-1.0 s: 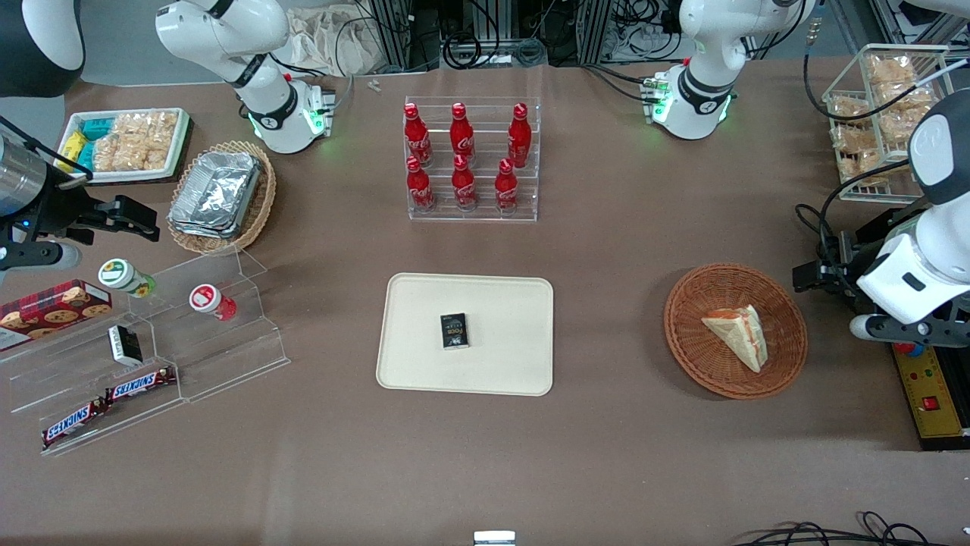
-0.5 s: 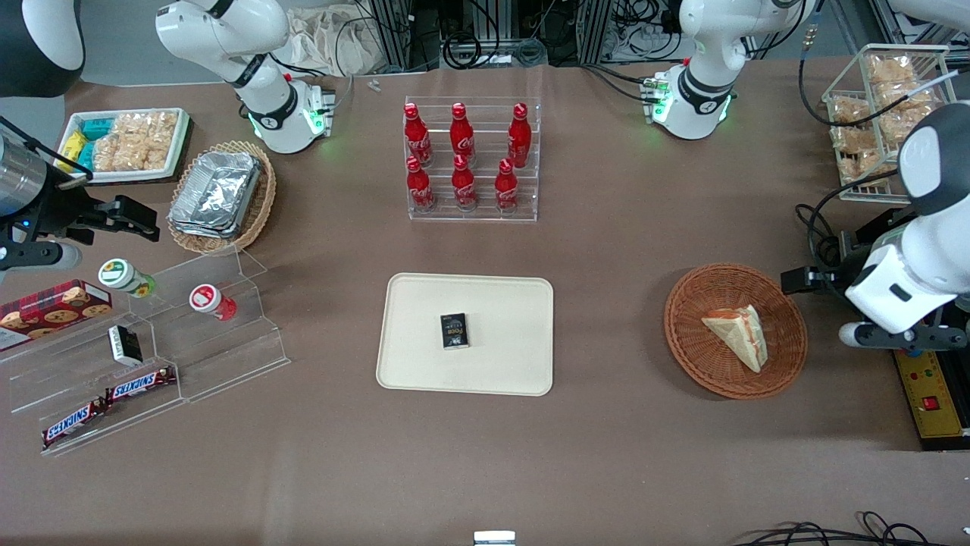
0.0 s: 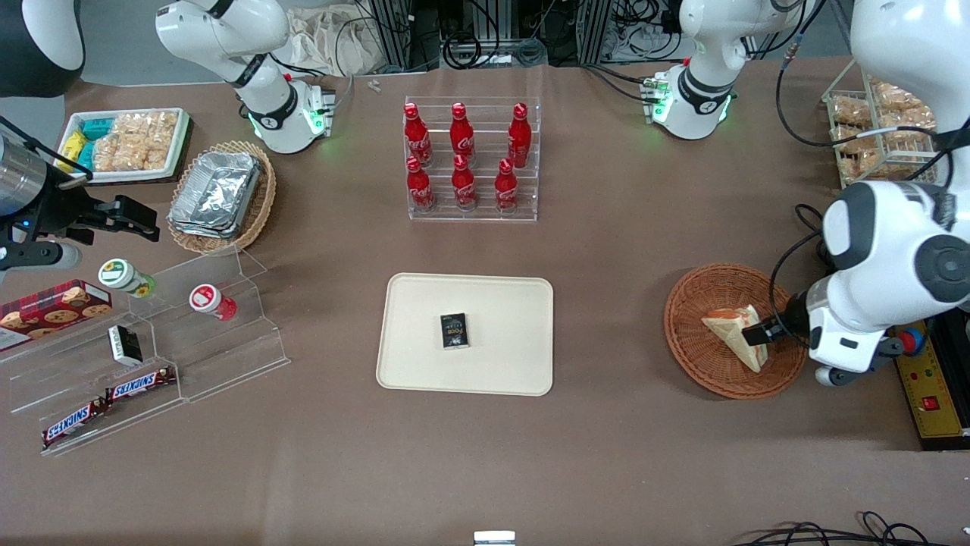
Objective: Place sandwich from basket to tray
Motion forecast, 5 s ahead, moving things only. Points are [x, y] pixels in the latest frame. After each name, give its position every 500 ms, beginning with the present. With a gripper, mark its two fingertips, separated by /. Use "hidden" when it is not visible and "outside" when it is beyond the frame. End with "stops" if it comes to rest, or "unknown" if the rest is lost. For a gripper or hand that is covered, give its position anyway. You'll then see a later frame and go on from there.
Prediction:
triangular sandwich: [738, 335] [738, 335] [740, 337] [741, 338] [751, 340] [714, 336] [647, 331] hidden hidden [532, 328] [532, 328]
gripper: [752, 343]/[793, 321] [748, 340]/[782, 316] [739, 340]/[769, 314] [733, 344]/[752, 322] [750, 344]/[761, 334] [733, 344]/[742, 340] [593, 317]/[602, 316] [539, 317]/[547, 316] [526, 324]/[545, 321] [537, 332]/[582, 322] [675, 329]/[726, 310]

